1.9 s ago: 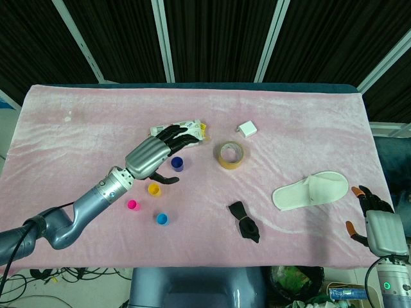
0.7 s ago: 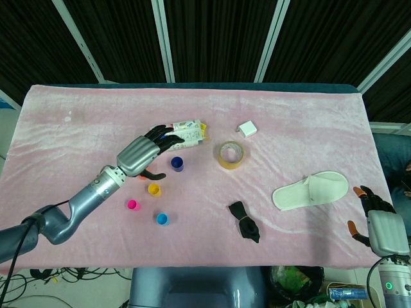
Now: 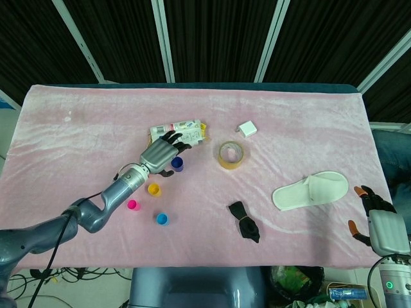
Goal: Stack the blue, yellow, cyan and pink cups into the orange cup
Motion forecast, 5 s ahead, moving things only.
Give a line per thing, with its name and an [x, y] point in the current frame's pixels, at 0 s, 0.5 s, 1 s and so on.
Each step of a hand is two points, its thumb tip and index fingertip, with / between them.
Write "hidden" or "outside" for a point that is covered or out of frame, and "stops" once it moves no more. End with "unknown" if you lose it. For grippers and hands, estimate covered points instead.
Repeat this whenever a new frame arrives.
dark blue cup: [177, 164] [177, 164] [175, 163] [150, 155] [134, 163] [136, 167] [141, 170] hidden hidden hidden hidden
left robot hand: [173, 172]/[191, 147] [173, 171]/[185, 156] [173, 169]/[180, 158] [148, 161]/[154, 149] [131, 169]/[137, 156] [132, 174]/[140, 160] [132, 183]/[148, 156] [137, 193]/[155, 167] [142, 197]/[159, 176] [148, 195]/[160, 182] [150, 192]/[158, 181]

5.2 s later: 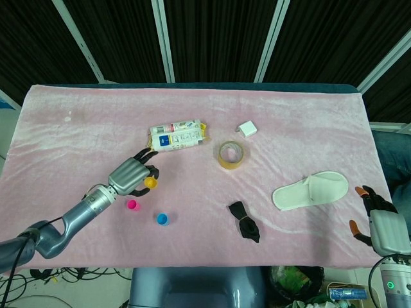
yellow cup: [151, 183] [132, 166] [135, 166] [137, 168] stops
cyan cup: [163, 219] [163, 219] [163, 219] [163, 219] [163, 219] [163, 219] [163, 219] [164, 218] [157, 199] [144, 172] [138, 164]
left robot hand: [149, 189]/[156, 178] [131, 173]/[136, 160] [134, 172]/[140, 160] [134, 175]/[144, 160] [136, 188]/[152, 163] [142, 221]/[164, 200] [151, 225]/[170, 211] [158, 223]/[171, 214] [153, 204]/[162, 195] [141, 178]/[148, 167] [135, 170]/[142, 159]

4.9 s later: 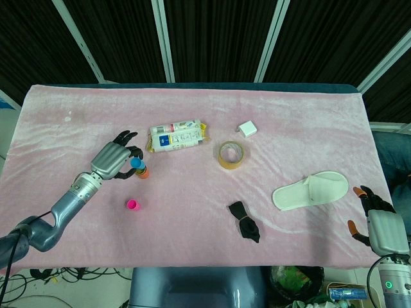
pink cup: [134, 205] [134, 205] [134, 205] [134, 205] [134, 205] [134, 205] [133, 204] [133, 197] [133, 178] [133, 164] [138, 166]
left robot hand: [135, 169]/[141, 158] [136, 173]/[143, 162] [132, 182]/[146, 158] [121, 201]/[136, 174] [122, 214]/[138, 190] [130, 214]/[142, 198] [129, 207]/[136, 198] [128, 200]/[136, 191] [128, 182]/[135, 172] [128, 168]/[134, 157] [134, 170]/[139, 160]
human hand: outside outside outside [397, 181]/[389, 170] [399, 186]/[388, 184] stops

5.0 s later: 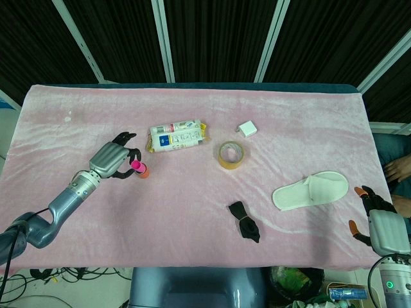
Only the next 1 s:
left robot hand: [134, 170]/[139, 160] [132, 174]/[138, 162] [116, 178]/[131, 141]

